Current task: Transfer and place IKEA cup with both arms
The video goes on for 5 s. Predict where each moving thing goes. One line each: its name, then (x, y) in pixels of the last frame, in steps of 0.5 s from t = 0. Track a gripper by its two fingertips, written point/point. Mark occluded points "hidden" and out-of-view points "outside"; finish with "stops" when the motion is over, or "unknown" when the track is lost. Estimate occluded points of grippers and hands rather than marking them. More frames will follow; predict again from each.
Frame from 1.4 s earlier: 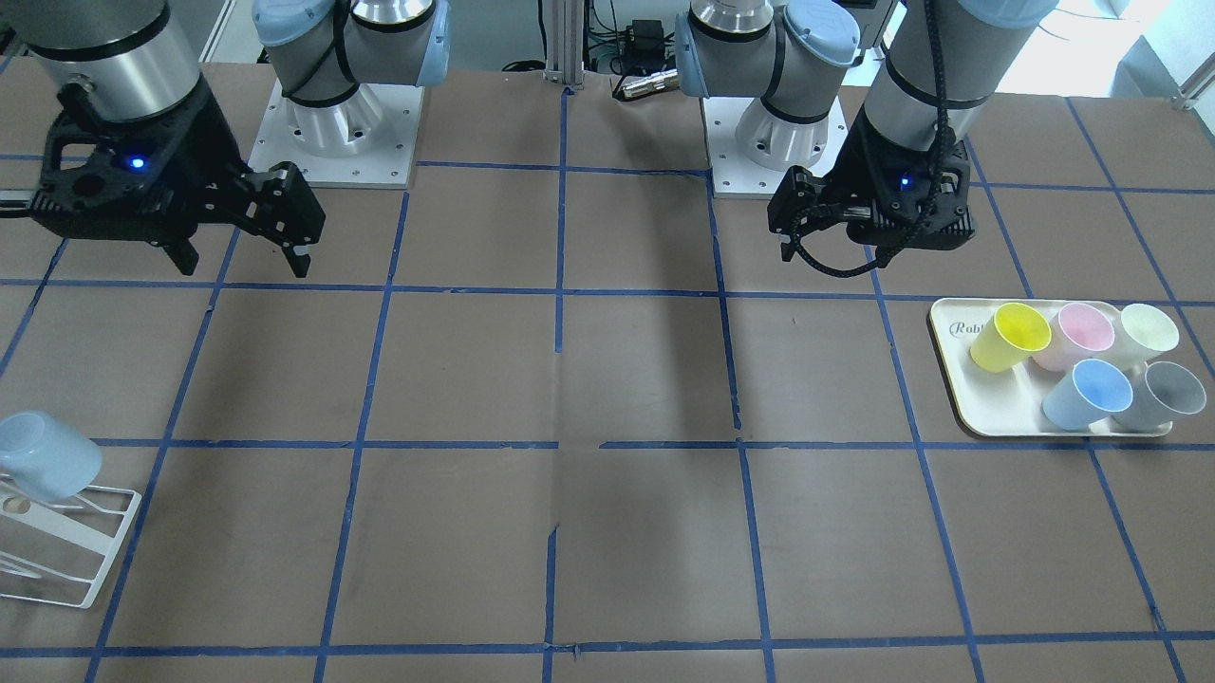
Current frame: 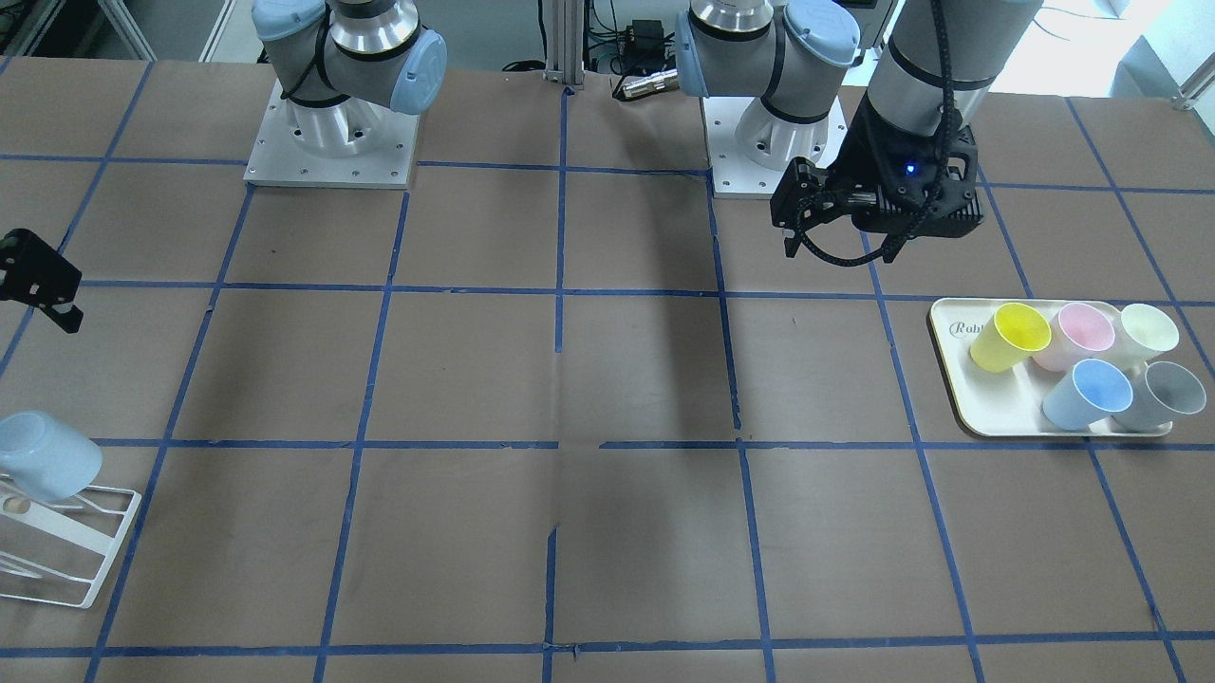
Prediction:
light blue plastic cup: (46, 455) (46, 458) (47, 460) (49, 462) (51, 463) (52, 462) (29, 426) (6, 390) (69, 336) (170, 279) (287, 229)
robot's left gripper: (882, 256)/(794, 251) (882, 250)/(794, 245) (883, 251)/(795, 246) (880, 247)/(793, 242) (882, 251)/(795, 246) (884, 254)/(798, 250) (886, 255)/(799, 251) (886, 263)/(800, 259) (854, 289)/(777, 277) (767, 273)/(712, 242) (679, 217)/(648, 172)
robot's right gripper: (74, 323)/outside (60, 403)/outside (69, 434)/outside (86, 440)/outside (87, 441)/(6, 448) (71, 443)/(11, 448) (40, 440)/outside outside (44, 308)/outside (170, 223)/(147, 278) (270, 149)/(274, 227)

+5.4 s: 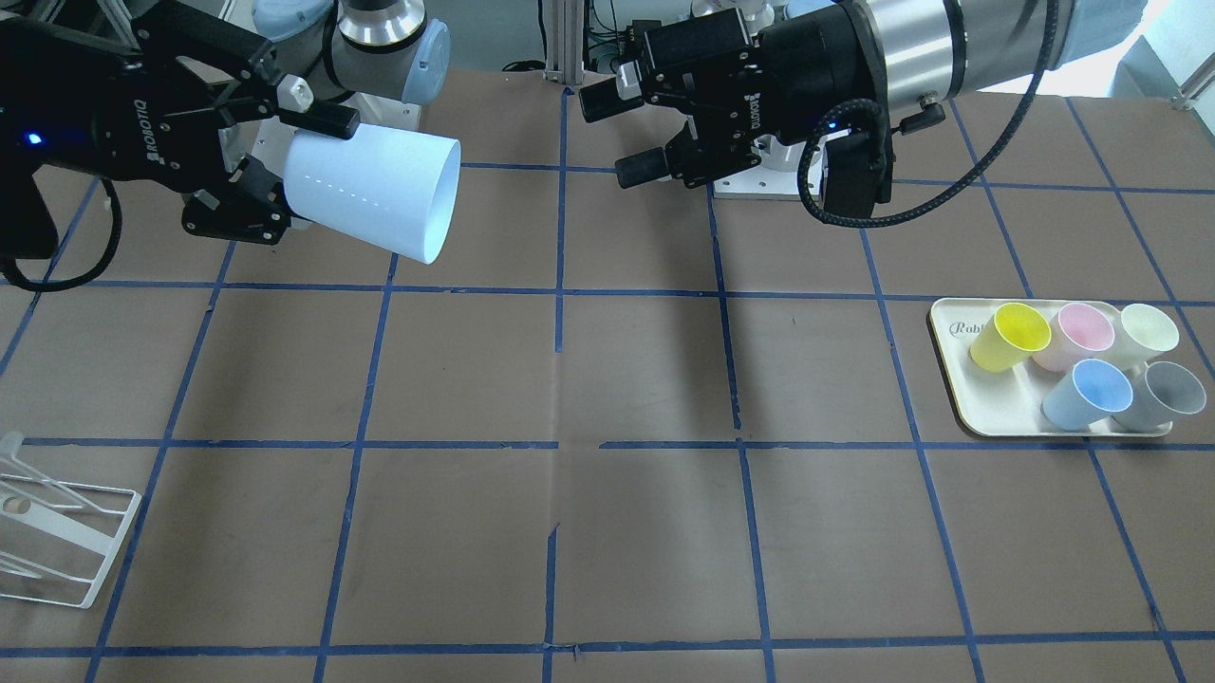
light blue plastic cup: (374, 192) (418, 187) (445, 174) (469, 161) (492, 147) (488, 151) (478, 155) (469, 157) stops
robot's left gripper: (615, 171)/(583, 107) (594, 126)/(573, 33) (565, 144)/(542, 49) (540, 159)/(511, 68) (502, 146)/(467, 59) (481, 133)/(455, 76) (475, 126)/(455, 82) (469, 118)/(454, 87) stops
robot's right gripper: (355, 129)/(357, 210) (403, 132)/(401, 208) (461, 107)/(454, 184) (481, 89)/(472, 168) (481, 91)/(473, 169) (475, 97)/(467, 174) (466, 101)/(458, 178) (454, 103)/(447, 180) (447, 105)/(440, 183) (444, 102)/(438, 180) (437, 96)/(431, 175)

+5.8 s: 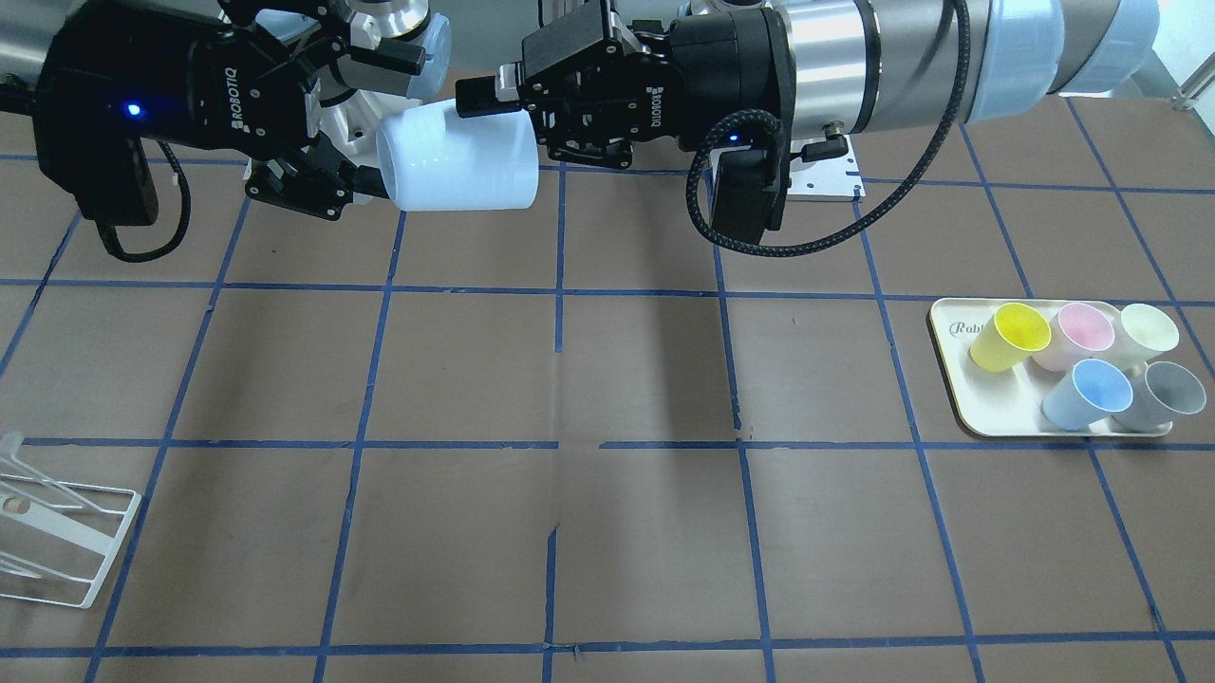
light blue plastic cup: (458, 157) (503, 183) (547, 208) (662, 251) (809, 302) (956, 353) (1034, 383) (1043, 398) (1035, 400) stops
robot's left gripper: (467, 121)/(456, 98) (464, 113)/(460, 105) (513, 147)/(512, 144) (629, 298)/(627, 297) (748, 375)/(745, 375) (934, 350)/(930, 349) (1035, 348)/(1031, 347) (1029, 377)/(1026, 377) (1028, 385)/(1025, 385) (1024, 386)/(1020, 385) (1029, 377)/(996, 369)
robot's right gripper: (423, 68)/(416, 184) (422, 64)/(414, 182) (374, 82)/(352, 192) (292, 172)/(229, 238) (246, 245)/(155, 262) (354, 280)/(257, 279) stops

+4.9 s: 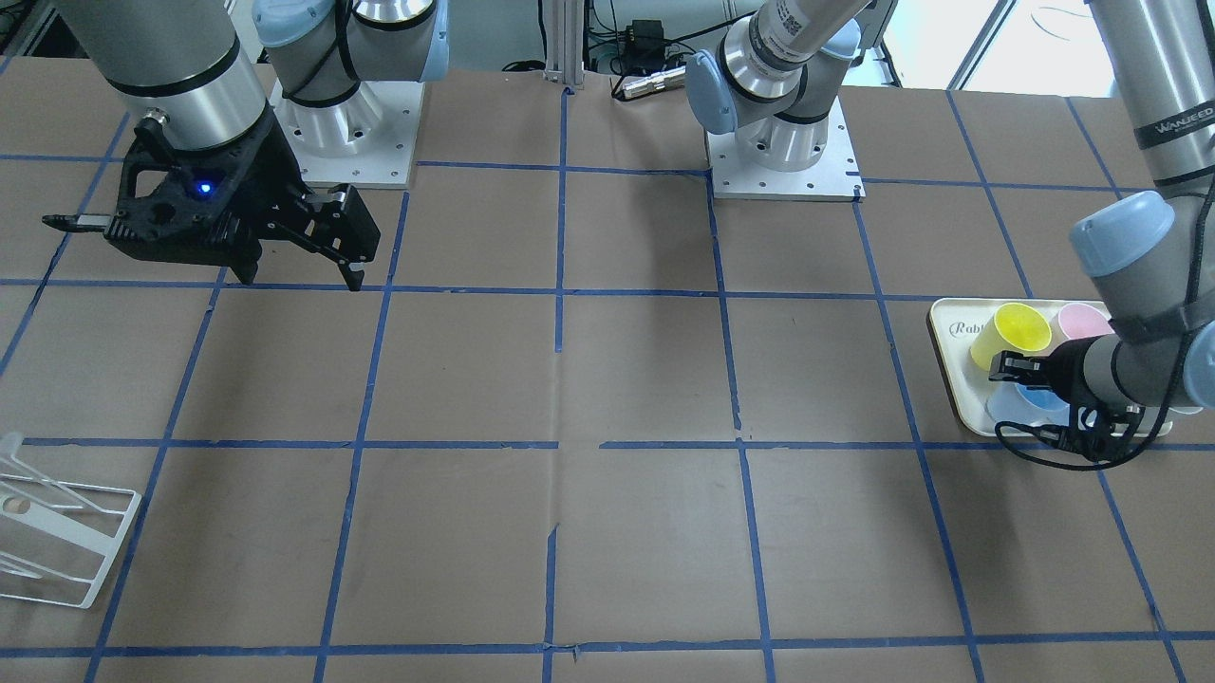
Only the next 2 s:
robot's left gripper: (1026, 379)/(1000, 373) (1069, 373)/(1004, 364) (1071, 355)/(983, 350) (943, 304)/(848, 301) (871, 257)/(782, 249)

